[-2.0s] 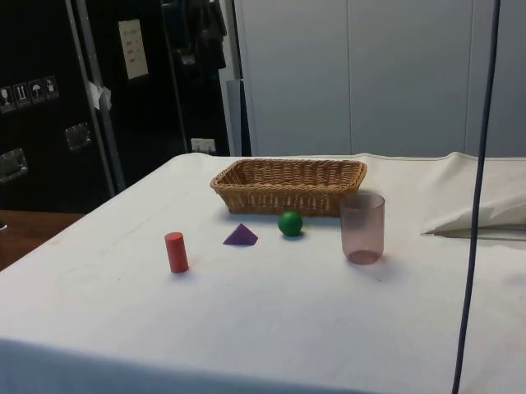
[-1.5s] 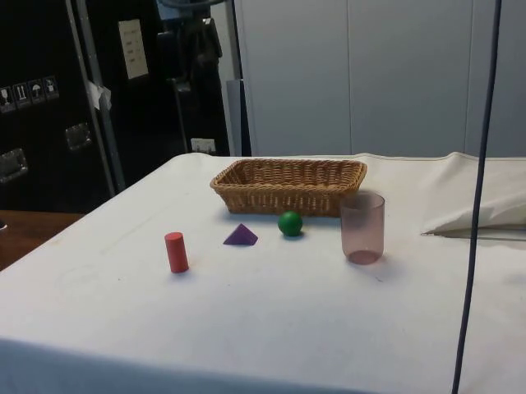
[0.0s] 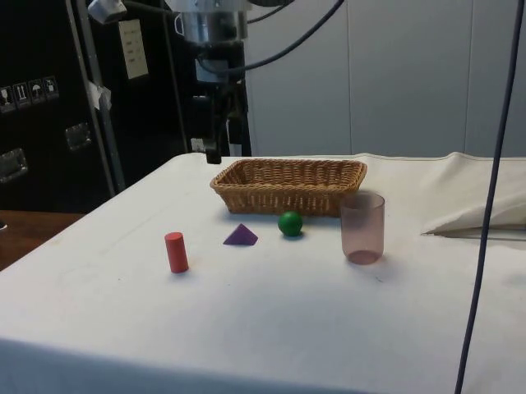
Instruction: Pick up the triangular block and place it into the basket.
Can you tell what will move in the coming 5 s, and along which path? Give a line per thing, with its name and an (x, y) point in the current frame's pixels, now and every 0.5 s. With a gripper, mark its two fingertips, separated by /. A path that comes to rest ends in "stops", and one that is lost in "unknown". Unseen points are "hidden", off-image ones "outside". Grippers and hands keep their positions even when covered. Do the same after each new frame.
purple triangular block: (241, 236) (241, 236) (241, 236) (241, 236) (241, 236) (241, 236) (241, 236) (241, 236) (239, 237) (235, 227) (232, 197)
black robot gripper: (214, 162)/(236, 143) (219, 178)/(240, 159) (225, 195)/(243, 174) (229, 213)/(247, 189) (231, 224)/(250, 200) (231, 232)/(250, 207) (229, 240)/(248, 214) (231, 246)/(247, 222) (234, 248)/(244, 230) (234, 234)/(240, 222) (231, 204)/(238, 193)

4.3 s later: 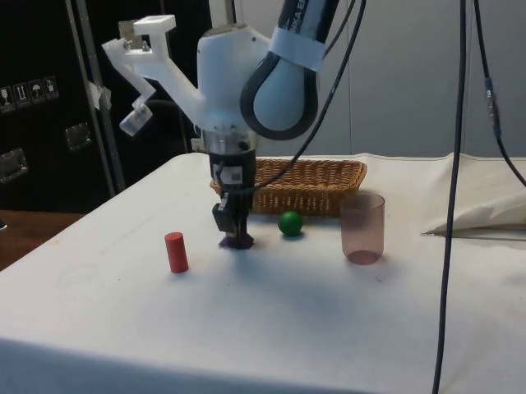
purple triangular block: (237, 239) (233, 209) (232, 179) (237, 150) (253, 130) (271, 128) (288, 139) (300, 154) (290, 169) (290, 174) (289, 179)
black robot gripper: (235, 245)/(241, 234) (232, 216)/(238, 204) (230, 186)/(238, 175) (234, 154)/(243, 145) (250, 133)/(258, 125) (269, 131)/(275, 124) (286, 142)/(292, 135) (298, 157)/(303, 149) (288, 172)/(293, 165) (285, 178)/(293, 166) (282, 183)/(292, 168)

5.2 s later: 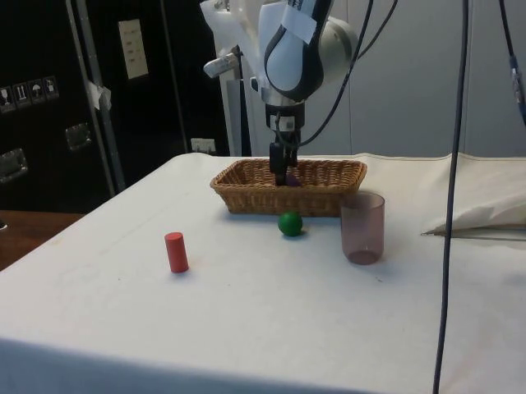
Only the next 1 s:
black robot gripper: (281, 185)/(292, 168) (275, 172)/(287, 155) (270, 162)/(284, 144)

